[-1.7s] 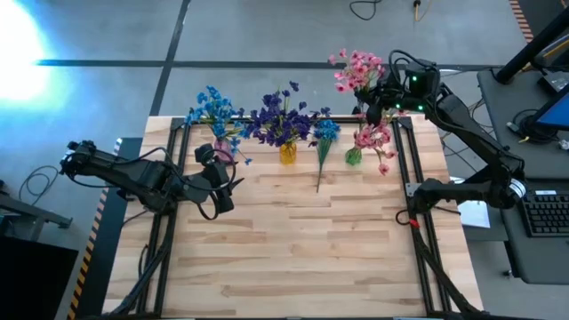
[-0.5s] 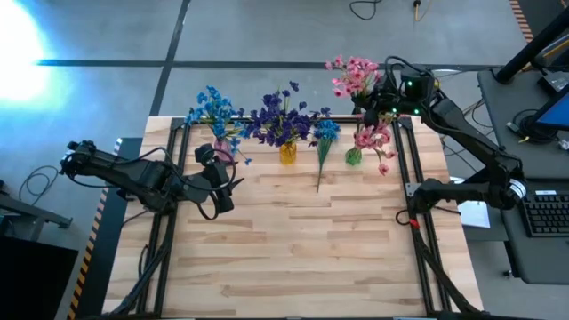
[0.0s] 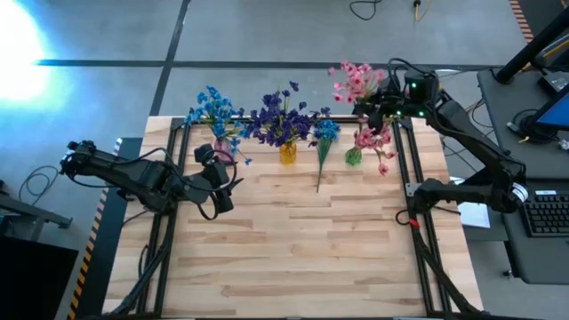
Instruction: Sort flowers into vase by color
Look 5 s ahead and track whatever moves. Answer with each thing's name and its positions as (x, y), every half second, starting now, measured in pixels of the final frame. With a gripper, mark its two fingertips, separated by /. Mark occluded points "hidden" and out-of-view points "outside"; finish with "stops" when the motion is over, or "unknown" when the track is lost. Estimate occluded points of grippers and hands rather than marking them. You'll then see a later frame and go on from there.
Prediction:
robot's left gripper: (237, 163)/(242, 177) (237, 163)/(242, 177) (237, 163)/(242, 177) (238, 163)/(243, 177) (239, 163)/(244, 177) (242, 162)/(247, 176) (251, 173)/(255, 187) (260, 193)/(264, 207) (284, 210)/(289, 224) (299, 206)/(307, 217) (306, 194)/(315, 203)
robot's right gripper: (353, 104)/(356, 99) (359, 105)/(365, 96) (372, 97)/(380, 89) (379, 80)/(387, 71) (361, 100)/(362, 90) (362, 124)/(363, 116) (363, 150)/(364, 141) (383, 189)/(386, 181) (385, 217)/(386, 206) (384, 244)/(382, 232) (372, 247)/(370, 234)

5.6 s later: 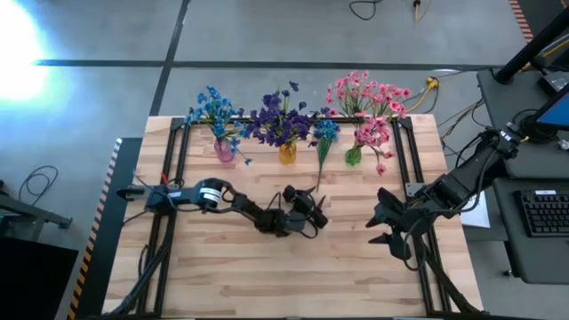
blue flower bunch: (324, 146) (324, 146) (324, 146) (324, 146) (324, 146) (325, 147) (325, 147) (325, 147) (334, 156) (325, 163) (325, 163)
robot's left gripper: (316, 186)/(324, 194) (316, 185)/(324, 192) (316, 183)/(325, 190) (314, 184)/(320, 187) (319, 192)/(319, 192) (319, 191)/(324, 195) (318, 183)/(328, 190) (319, 185)/(321, 186) (311, 197)/(311, 197) (299, 206)/(301, 207) (289, 213)/(296, 219)

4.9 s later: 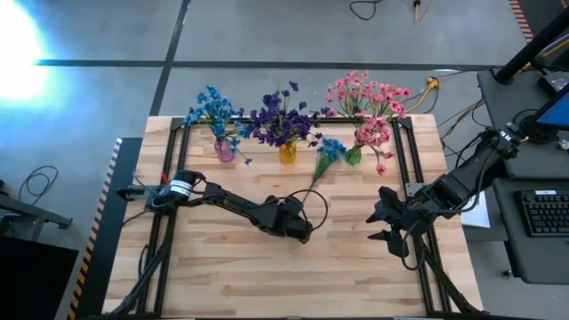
blue flower bunch: (325, 163) (325, 163) (325, 163) (325, 163) (325, 163) (325, 163) (324, 163) (322, 171) (319, 183) (317, 191) (316, 192)
robot's left gripper: (289, 211)/(296, 217) (292, 208)/(299, 218) (302, 199)/(310, 208) (306, 197)/(313, 207) (315, 188)/(322, 197) (315, 174)/(322, 183) (316, 176)/(322, 184) (314, 180)/(314, 180) (306, 198)/(306, 198) (302, 203)/(308, 210) (308, 202)/(314, 213)

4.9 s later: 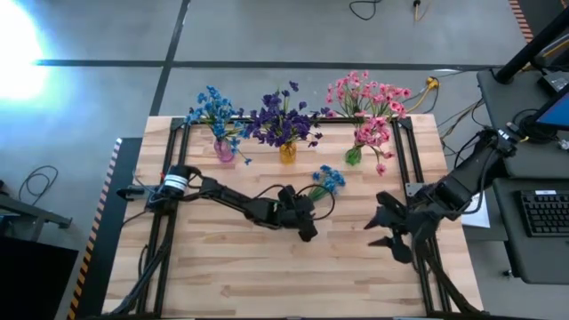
blue flower bunch: (317, 192) (316, 191) (316, 191) (318, 195) (317, 203) (301, 202) (284, 201) (261, 187) (274, 184) (284, 189) (290, 193)
robot's left gripper: (308, 202)/(314, 213) (310, 194)/(315, 204) (306, 196)/(311, 206) (307, 200)/(307, 201) (301, 209)/(301, 209) (285, 216)/(285, 216) (267, 208)/(267, 208) (258, 188)/(258, 188) (279, 190)/(279, 190) (279, 190)/(279, 190) (283, 197)/(283, 197)
robot's right gripper: (366, 242)/(363, 228) (371, 248)/(367, 234) (371, 248)/(367, 234) (371, 248)/(367, 234) (371, 248)/(368, 234) (364, 246)/(361, 232) (337, 237)/(336, 221) (330, 220)/(331, 203) (323, 223)/(324, 206) (302, 224)/(304, 208) (295, 219)/(297, 203)

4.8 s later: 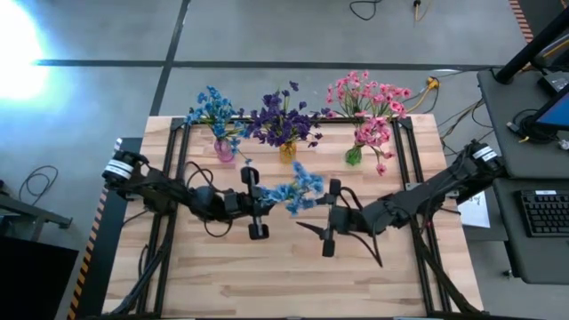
blue flower bunch: (289, 193) (292, 194) (302, 195) (301, 193) (305, 193) (310, 193) stops
robot's left gripper: (283, 195)/(283, 195) (283, 197)/(283, 197) (289, 199)/(289, 199) (290, 196)/(290, 196) (289, 195)/(291, 206) (282, 182)/(286, 197) (300, 186)/(302, 201) (314, 194)/(315, 210) (311, 190)/(312, 209) (305, 193)/(304, 214) (310, 184)/(311, 203)
robot's right gripper: (296, 221)/(298, 204) (291, 210)/(294, 194) (283, 208)/(284, 192) (282, 204)/(283, 195) (283, 200)/(283, 199) (298, 200)/(298, 200) stops

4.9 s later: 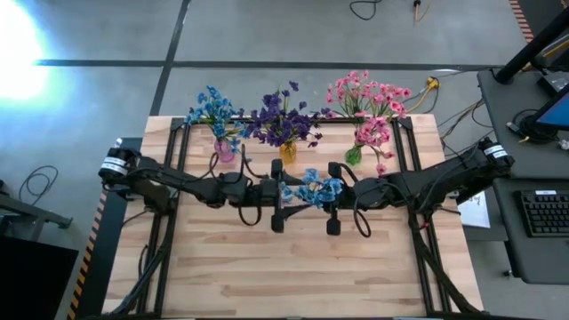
blue flower bunch: (310, 193) (310, 190) (305, 185) (276, 155) (230, 123) (211, 118) (203, 119) (200, 119) (201, 116) stops
robot's left gripper: (310, 184)/(311, 204) (311, 188)/(311, 195) (311, 191)/(311, 191) (285, 167)/(285, 167) (228, 128)/(228, 128) (218, 130)/(218, 130) (206, 125)/(206, 125) (201, 121)/(201, 121) stops
robot's right gripper: (303, 198)/(303, 198) (302, 198)/(302, 198) (303, 202)/(303, 193) (310, 198)/(311, 184) stops

